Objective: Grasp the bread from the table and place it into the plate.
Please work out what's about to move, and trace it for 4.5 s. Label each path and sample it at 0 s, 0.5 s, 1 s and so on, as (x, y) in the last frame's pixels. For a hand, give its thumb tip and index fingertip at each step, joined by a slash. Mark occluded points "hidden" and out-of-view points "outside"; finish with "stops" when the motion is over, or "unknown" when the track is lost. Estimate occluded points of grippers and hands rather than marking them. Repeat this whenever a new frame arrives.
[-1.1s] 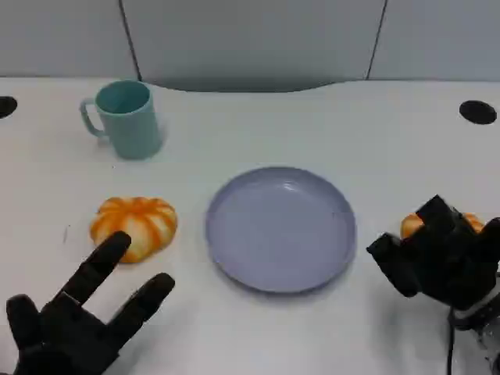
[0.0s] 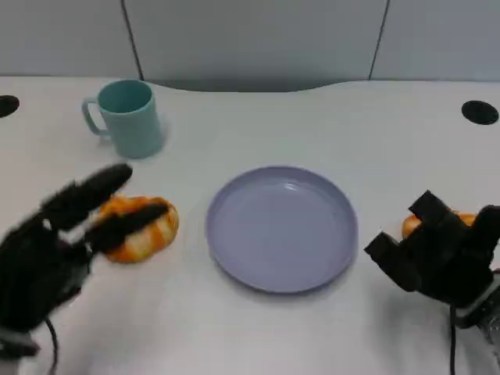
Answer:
orange-striped round bread: (135, 229) (133, 229) (128, 226) (124, 211) (163, 154) (250, 141) (289, 182) (295, 223) (292, 223) (299, 223)
left robot hand: (41, 225)/(126, 170) (120, 234)/(139, 166) (160, 239)/(143, 174) (147, 225)/(139, 180) (185, 172)/(180, 124) (272, 168)/(274, 111) (295, 181)/(303, 116) (281, 169)/(289, 95) (267, 127)/(255, 85) (41, 216)/(128, 155)
right robot hand: (491, 210)/(429, 195) (494, 206)/(432, 190) (495, 207)/(434, 190) (494, 213)/(433, 194) (493, 218)/(436, 193) (491, 221)/(435, 191) (485, 217)/(427, 190) (479, 209)/(419, 188) (481, 214)/(426, 187) (473, 211)/(423, 187)

